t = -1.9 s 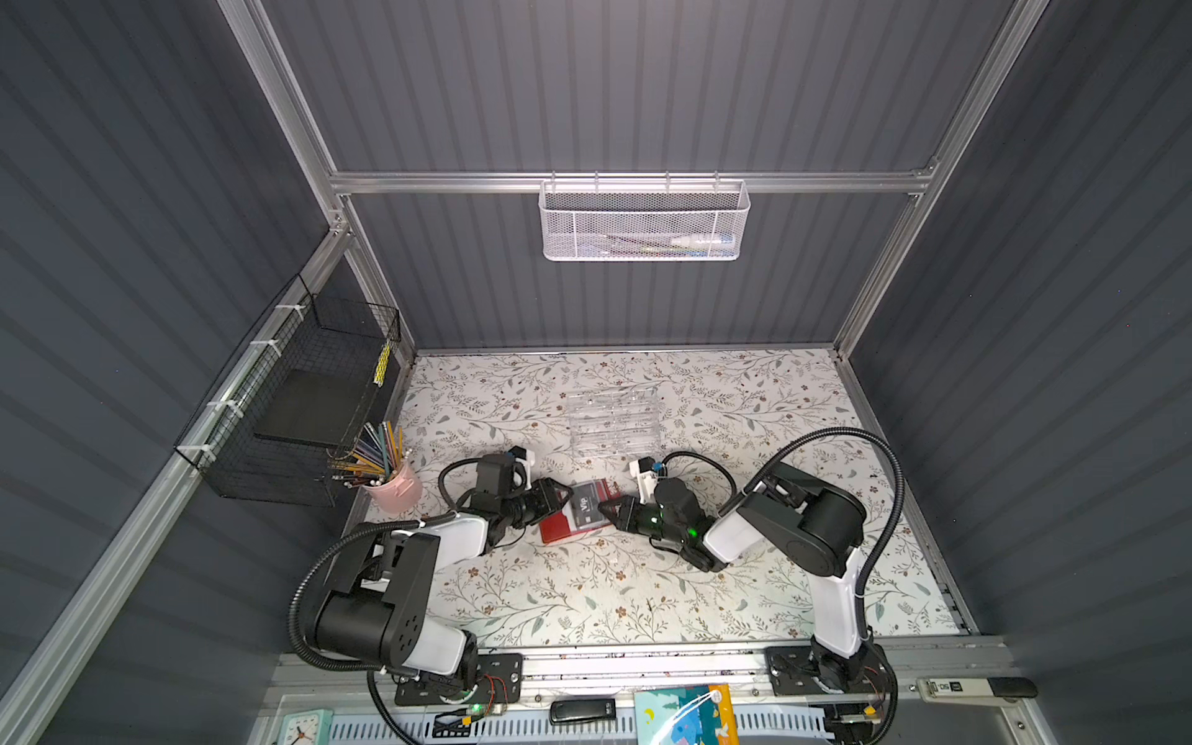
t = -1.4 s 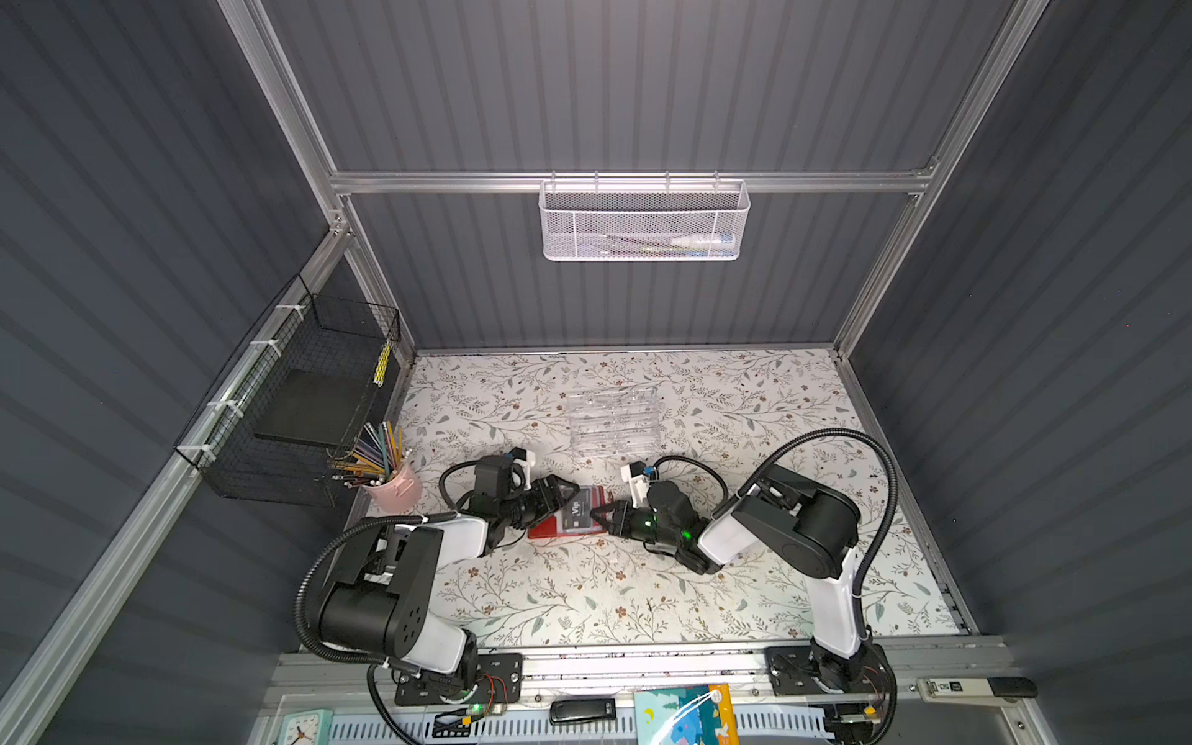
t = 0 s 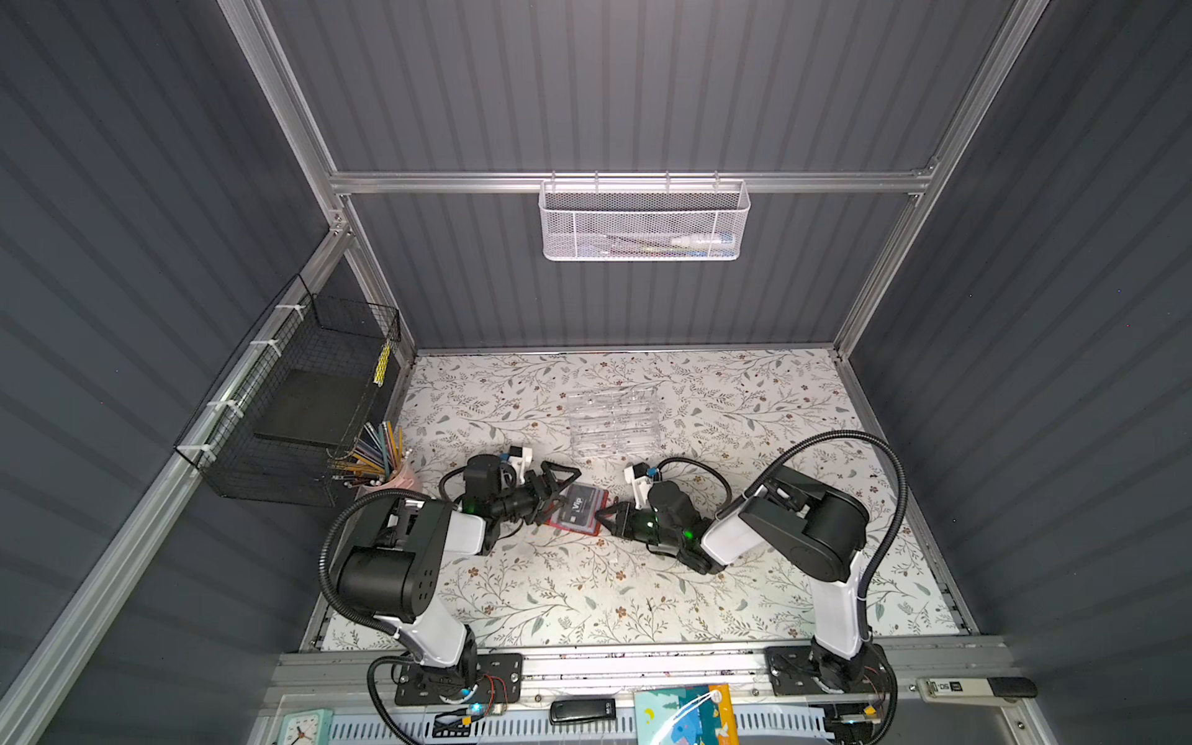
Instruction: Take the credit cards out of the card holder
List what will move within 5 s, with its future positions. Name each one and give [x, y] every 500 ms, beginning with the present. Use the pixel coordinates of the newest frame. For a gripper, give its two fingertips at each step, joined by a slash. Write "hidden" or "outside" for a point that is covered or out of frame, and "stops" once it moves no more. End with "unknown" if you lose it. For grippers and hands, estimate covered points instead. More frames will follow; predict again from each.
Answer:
robot's left gripper: [566, 498]/[580, 473] [557, 502]/[573, 477] [553, 503]/[570, 478] [548, 504]/[563, 478] [549, 504]/[563, 478] [558, 509]/[569, 484] [567, 515]/[577, 494] [572, 508]/[581, 489] [577, 505]/[584, 488] [579, 506]/[586, 494] [581, 506]/[587, 499]

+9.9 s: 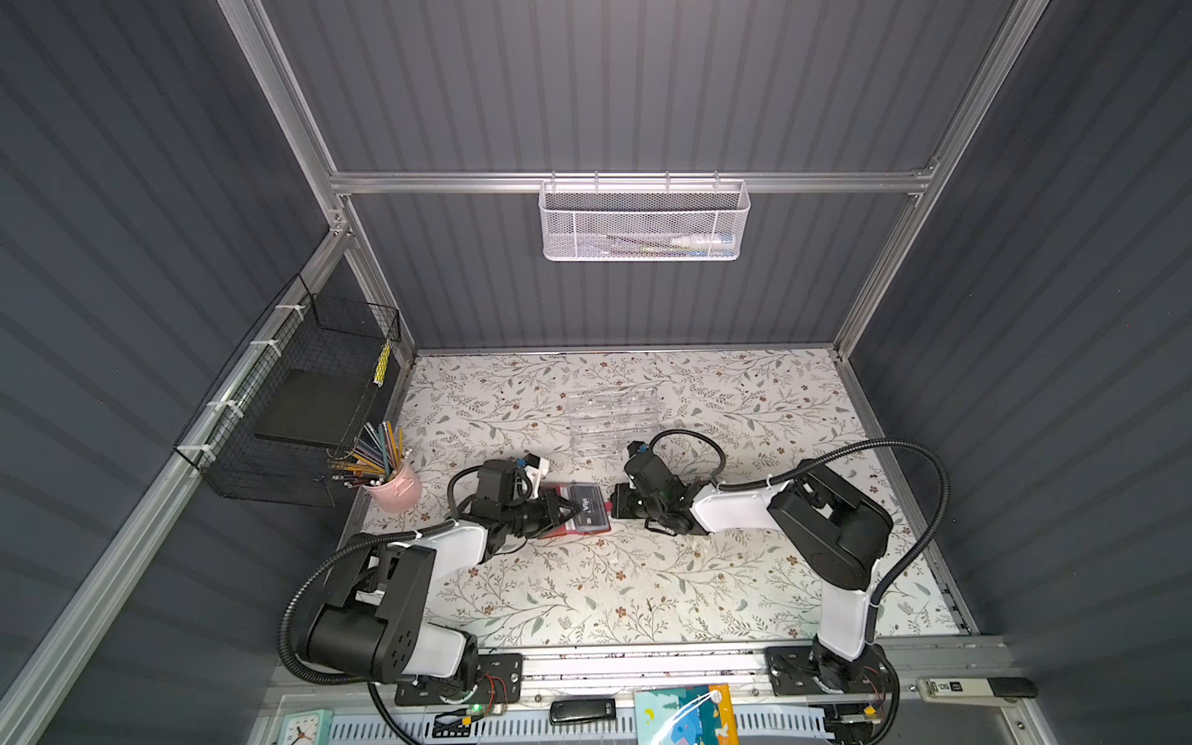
black VIP card: [581, 505] [580, 505] [579, 505] [581, 503] [580, 500] [577, 481] [576, 447] [578, 393] [586, 387] stops
robot's left gripper: [579, 510]/[581, 509] [579, 509]/[579, 509] [577, 508]/[577, 508] [576, 507]/[576, 507] [575, 508]/[575, 508] [571, 494]/[572, 494] [572, 445]/[573, 445] [571, 395]/[572, 396] [579, 386]/[580, 387] stops
robot's right gripper: [609, 497]/[609, 497] [609, 496]/[610, 496] [621, 491]/[621, 491] [629, 488]/[629, 488] [630, 488]/[635, 488] [632, 493]/[650, 493] [640, 487]/[676, 485] [646, 447]/[682, 448] [642, 424]/[679, 425] stops

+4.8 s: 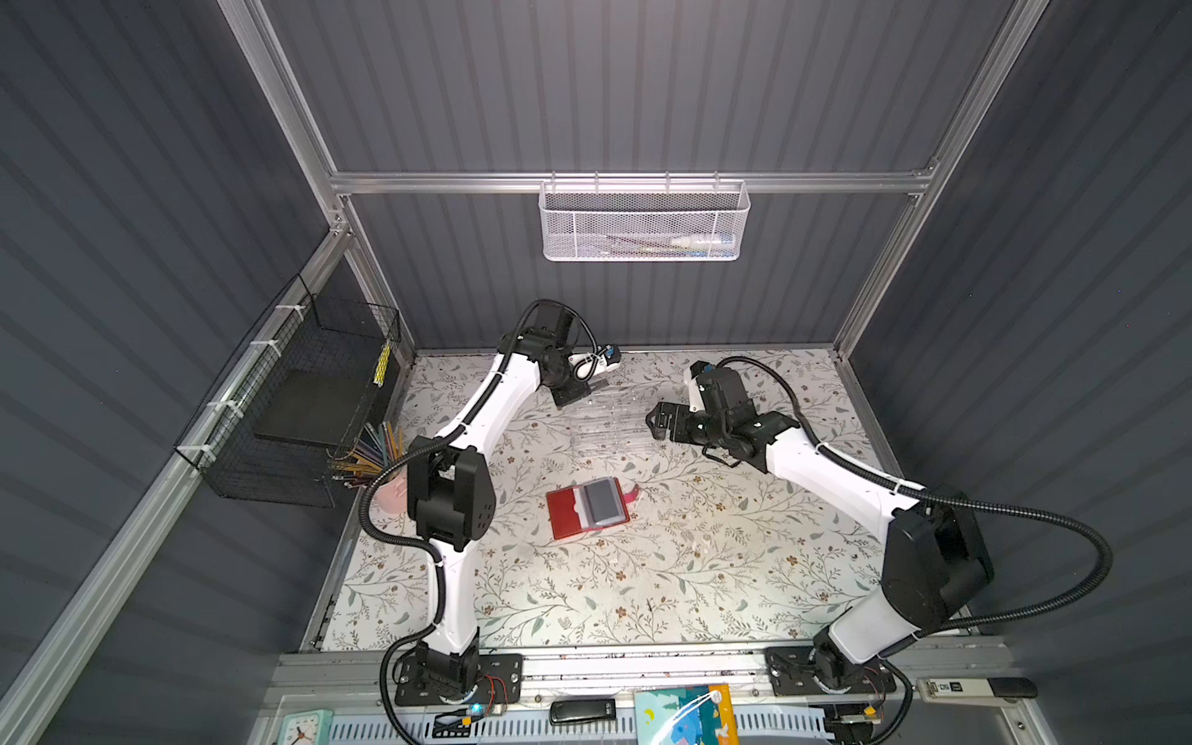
robot's left gripper: [583, 388]/[584, 388] [583, 397]/[584, 397] [584, 397]/[584, 398] [586, 401]/[586, 402] [586, 400]/[586, 401] [588, 398]/[588, 405] [590, 393]/[591, 403] [589, 388]/[590, 399] [589, 382]/[590, 398] [589, 384]/[590, 402] [588, 386]/[591, 414]

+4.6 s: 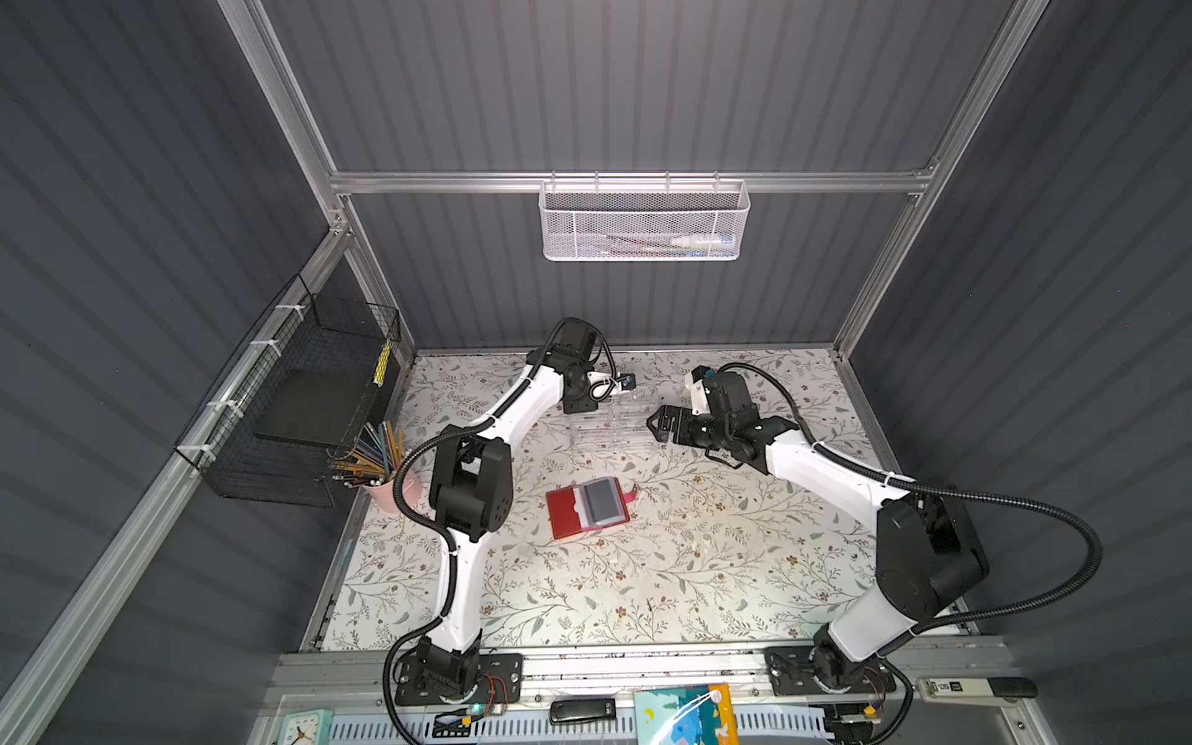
robot's left gripper: [588, 386]/[590, 406] [588, 386]/[591, 418] [588, 375]/[594, 416] [579, 344]/[597, 386] [550, 348]/[591, 371] [531, 451]/[572, 442] [551, 493]/[580, 471] [560, 497]/[584, 473] stops
robot's right gripper: [648, 420]/[682, 424] [648, 419]/[682, 423] [648, 418]/[681, 422] [646, 420]/[679, 424] [622, 458]/[656, 456] [598, 496]/[630, 487] [588, 504]/[620, 495] [585, 507]/[616, 498] [581, 509]/[612, 498] stops

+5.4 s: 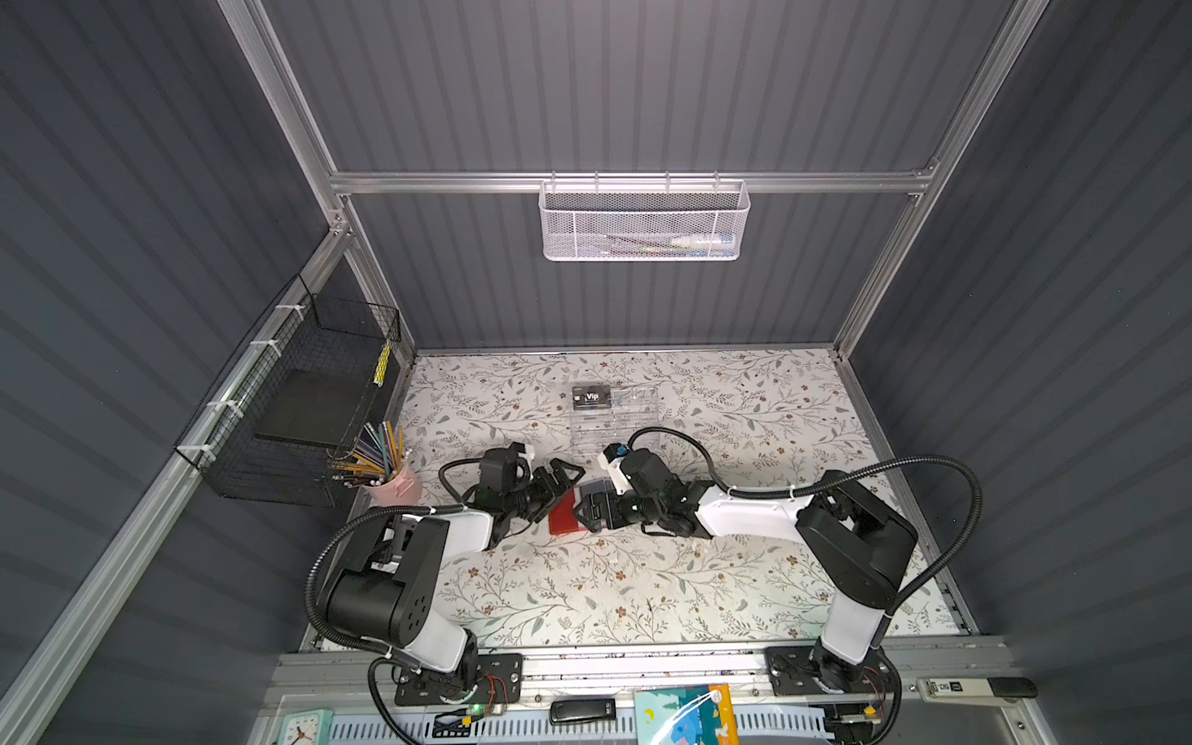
robot's left gripper: [561, 496]/[583, 472] [561, 495]/[583, 471] [561, 495]/[582, 471] [558, 497]/[578, 472] [541, 495]/[560, 467] [541, 500]/[556, 470] [547, 511]/[557, 482] [549, 511]/[557, 487] [551, 514]/[558, 495] [561, 512]/[566, 497] [564, 513]/[569, 499]
robot's right gripper: [573, 513]/[604, 502] [570, 512]/[600, 502] [565, 511]/[593, 500] [555, 512]/[582, 500] [547, 522]/[573, 509] [563, 518]/[590, 506] [565, 521]/[589, 512] [567, 519]/[586, 512] [567, 517]/[583, 513] [569, 518]/[584, 515] [582, 511]/[597, 509]

